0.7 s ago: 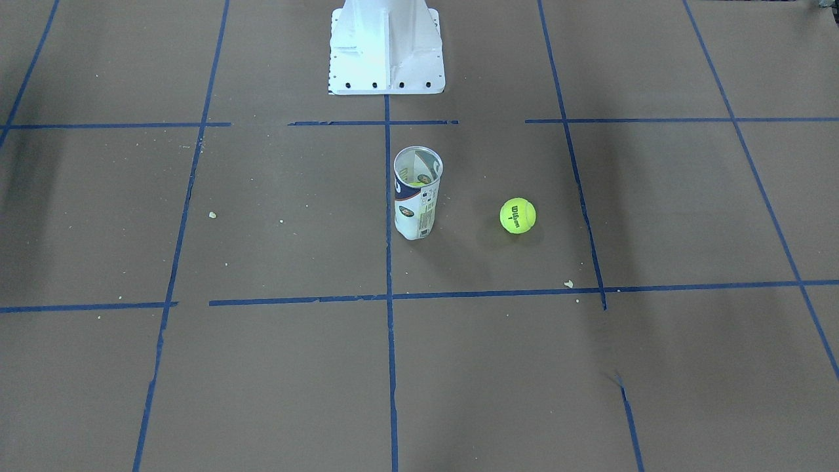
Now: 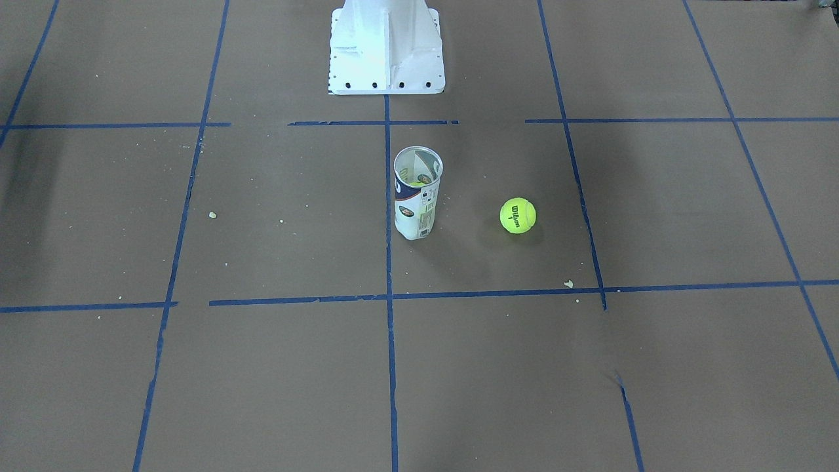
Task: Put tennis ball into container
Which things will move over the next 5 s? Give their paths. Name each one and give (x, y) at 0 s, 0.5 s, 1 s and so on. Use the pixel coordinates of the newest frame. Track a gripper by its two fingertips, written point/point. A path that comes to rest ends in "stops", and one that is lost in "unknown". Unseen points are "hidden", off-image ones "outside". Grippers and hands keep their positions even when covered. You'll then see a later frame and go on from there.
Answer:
yellow-green tennis ball: (518, 215) (518, 215) (518, 215) (518, 215) (518, 215) (518, 215) (518, 215) (518, 215) (520, 206) (526, 172) (532, 139)
black robot gripper: outside outside outside (569, 193)/(625, 198) (544, 205)/(596, 208) (518, 216)/(566, 217) (500, 224)/(544, 224) (503, 223)/(541, 223) (506, 213)/(541, 213) (512, 179)/(550, 180) (518, 144)/(558, 147)

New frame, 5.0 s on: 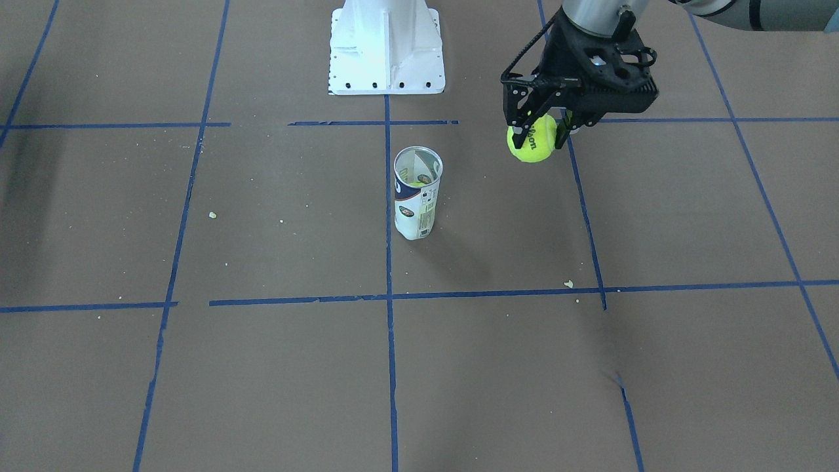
yellow-green tennis ball: (532, 139) (493, 145) (454, 151) (421, 157) (419, 166) (418, 174) stops
black robot gripper: (518, 144)/(558, 147) (479, 151)/(518, 152) (440, 157)/(478, 158) (410, 161)/(449, 162) (436, 154)/(488, 154) (459, 147)/(522, 148) outside outside outside outside outside

